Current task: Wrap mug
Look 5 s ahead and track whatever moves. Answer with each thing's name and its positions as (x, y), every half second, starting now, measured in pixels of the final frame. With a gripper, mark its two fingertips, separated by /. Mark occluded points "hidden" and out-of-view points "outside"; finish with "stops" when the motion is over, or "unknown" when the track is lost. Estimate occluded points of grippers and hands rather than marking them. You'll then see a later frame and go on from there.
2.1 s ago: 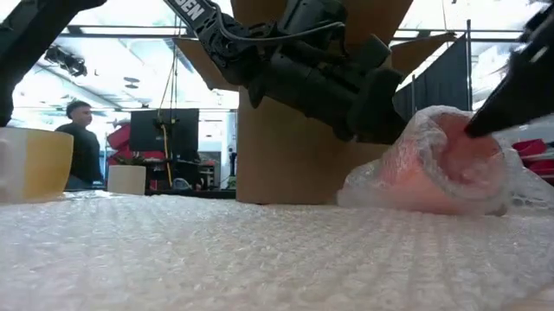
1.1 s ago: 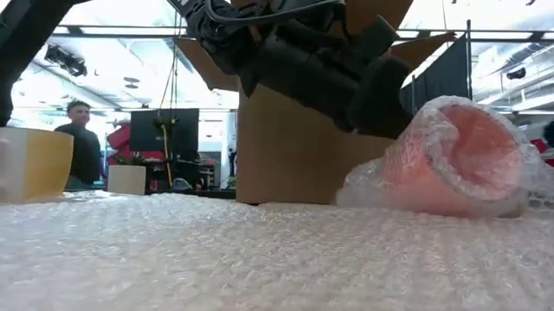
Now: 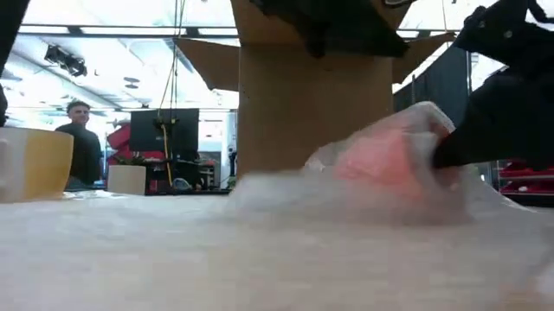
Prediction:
orange mug: (396, 168) (384, 150) (366, 138) (350, 147) (343, 160) (344, 166) (340, 168) (338, 168) stops
bubble wrap sheet: (307, 216) (286, 184) (255, 160) (230, 155) (225, 168) (222, 162) (214, 139) stops
left gripper: (409, 49)/(403, 54) (310, 72)/(305, 76) (227, 121)/(222, 124) (206, 163)/(201, 166) (230, 159)/(225, 161) (210, 187)/(205, 189) (197, 199)/(191, 201) stops
right gripper: (432, 159)/(435, 168) (416, 108)/(420, 120) (390, 77)/(395, 91) (366, 88)/(372, 106) (358, 106)/(363, 125) (361, 119)/(365, 137) (362, 120)/(366, 138) (354, 124)/(371, 149) (373, 132)/(391, 154) (410, 143)/(419, 154) (420, 149)/(423, 155)

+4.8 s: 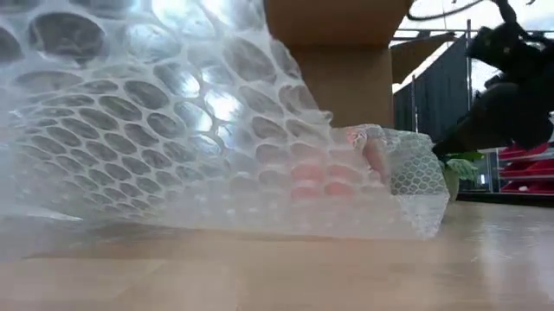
orange mug: (336, 168) (336, 168) (312, 170) (296, 170) (294, 168) (292, 168) (297, 168) (303, 166) stops
bubble wrap sheet: (212, 136) (212, 136) (199, 132) (203, 149) (221, 179) (223, 197) (240, 205) (264, 197) (264, 198) (262, 202) (248, 201)
left gripper: (195, 200)/(190, 202) (195, 200)/(190, 202) (195, 197)/(190, 199) (202, 118)/(197, 121) (219, 16)/(214, 20) (272, 107)/(267, 112) (271, 132)/(266, 137) (265, 159)/(258, 167) (259, 165)/(254, 173) (254, 133)/(249, 141) (247, 85)/(242, 91)
right gripper: (430, 149)/(434, 154) (404, 150)/(408, 156) (370, 141)/(374, 148) (343, 130)/(344, 140) (326, 121)/(323, 138) (324, 96)/(326, 137) (323, 71)/(334, 114) (367, 71)/(366, 90) (394, 65)/(392, 78) (396, 94)/(392, 112) (361, 145)/(362, 160)

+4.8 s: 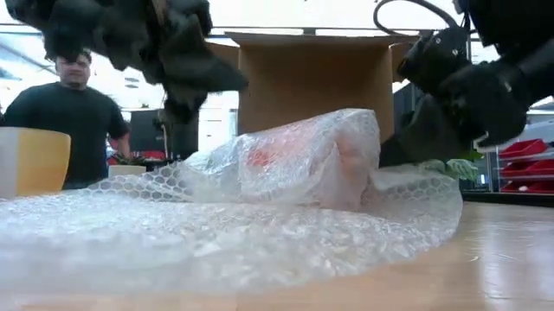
orange mug: (307, 166) (299, 163) (292, 160) (303, 144) (312, 135) (316, 144) (315, 155) (310, 167) (311, 168) (311, 169) (317, 169)
bubble wrap sheet: (260, 207) (230, 192) (201, 176) (236, 205) (266, 206) (251, 203) (251, 207) (242, 207) (251, 205) (259, 202) (269, 200)
left gripper: (248, 82)/(243, 89) (244, 89)/(239, 95) (239, 95)/(235, 102) (230, 145)/(225, 150) (203, 197)/(197, 201) (180, 202)/(174, 203) (170, 202)/(164, 203) (171, 203)/(165, 205) (212, 165)/(207, 169) (253, 127)/(248, 133) (288, 120)/(283, 126)
right gripper: (368, 151)/(369, 166) (350, 136)/(351, 151) (333, 121)/(334, 135) (331, 98)/(329, 115) (333, 81)/(339, 99) (327, 86)/(350, 104) (317, 94)/(352, 106) (300, 110)/(362, 130) (304, 111)/(351, 130) (308, 112)/(340, 130) (322, 106)/(342, 126)

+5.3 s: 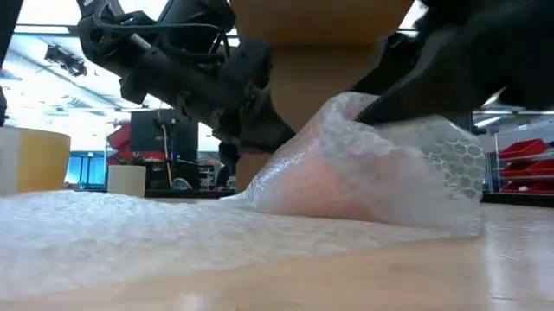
orange mug: (325, 169) (336, 161) (344, 157) (349, 156) (334, 159) (300, 163) (283, 165) (281, 168) (303, 168) (283, 165) (257, 169)
bubble wrap sheet: (277, 199) (234, 134) (281, 157) (311, 171) (307, 183) (266, 196) (246, 206) (254, 214) (273, 199) (267, 181) (251, 181)
left gripper: (305, 143)/(299, 149) (293, 164)/(287, 169) (297, 163)/(291, 168) (303, 160)/(297, 165) (306, 152)/(299, 157) (285, 125)/(279, 131) (253, 114)/(248, 120) (241, 150)/(235, 155) (225, 194)/(218, 196) (190, 204)/(182, 205) (179, 204)/(171, 206)
right gripper: (341, 97)/(355, 120) (398, 63)/(407, 73) (396, 52)/(404, 60) outside outside (335, 135)/(339, 147) (324, 124)/(325, 138) (317, 115)/(320, 125) (316, 115)/(334, 125) (319, 126)/(356, 154) (313, 71)/(343, 110)

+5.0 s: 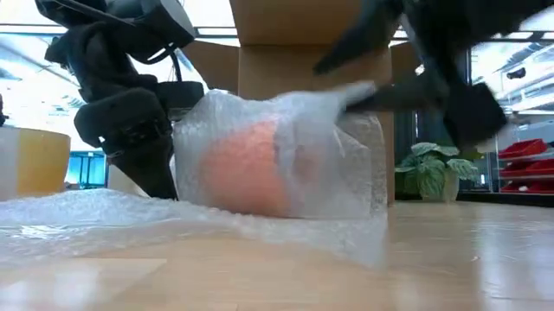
orange mug: (257, 169) (279, 171) (268, 174) (252, 175) (245, 166) (274, 140) (308, 153) (312, 170) (307, 173) (304, 173) (310, 165)
bubble wrap sheet: (251, 181) (255, 194) (245, 201) (228, 203) (213, 201) (221, 194) (255, 196) (281, 202) (290, 205) (293, 206) (309, 199)
left gripper: (179, 204)/(171, 206) (178, 203)/(171, 205) (158, 204)/(150, 205) (150, 203)/(143, 205) (130, 203)/(122, 204) (99, 202)/(90, 203) (96, 203)/(86, 204) (171, 82)/(163, 82) (256, 54)/(250, 56) (300, 124)/(293, 129) (281, 122)/(275, 127)
right gripper: (313, 71)/(343, 110) (358, 90)/(379, 100) (315, 108)/(338, 120) (280, 118)/(303, 139) (269, 113)/(284, 135) (306, 91)/(310, 105) (336, 109)/(340, 124) (330, 124)/(340, 138) (317, 125)/(347, 143) (306, 121)/(359, 150) (315, 81)/(370, 125)

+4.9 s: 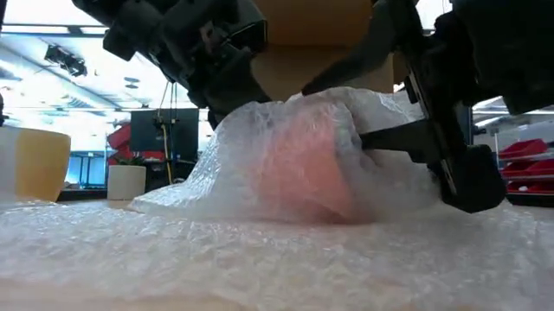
orange mug: (310, 166) (311, 163) (314, 160) (324, 161) (330, 162) (324, 169) (328, 163) (346, 140) (347, 145) (343, 158) (335, 168)
bubble wrap sheet: (303, 203) (334, 184) (360, 167) (364, 166) (360, 170) (343, 177) (332, 172) (330, 147) (320, 153) (308, 166) (293, 172)
left gripper: (286, 117)/(280, 122) (264, 144)/(258, 150) (247, 166)/(241, 171) (251, 159)/(245, 165) (261, 147)/(255, 155) outside outside (171, 225)/(151, 232) outside outside (319, 96)/(313, 105)
right gripper: (302, 92)/(359, 141) (368, 41)/(412, 64) (420, 0)/(454, 2) outside (307, 59)/(349, 62) (303, 92)/(339, 90) (307, 104)/(338, 99) (321, 84)/(348, 81) (327, 89)/(345, 99) (332, 101)/(338, 125) (330, 146)/(338, 178)

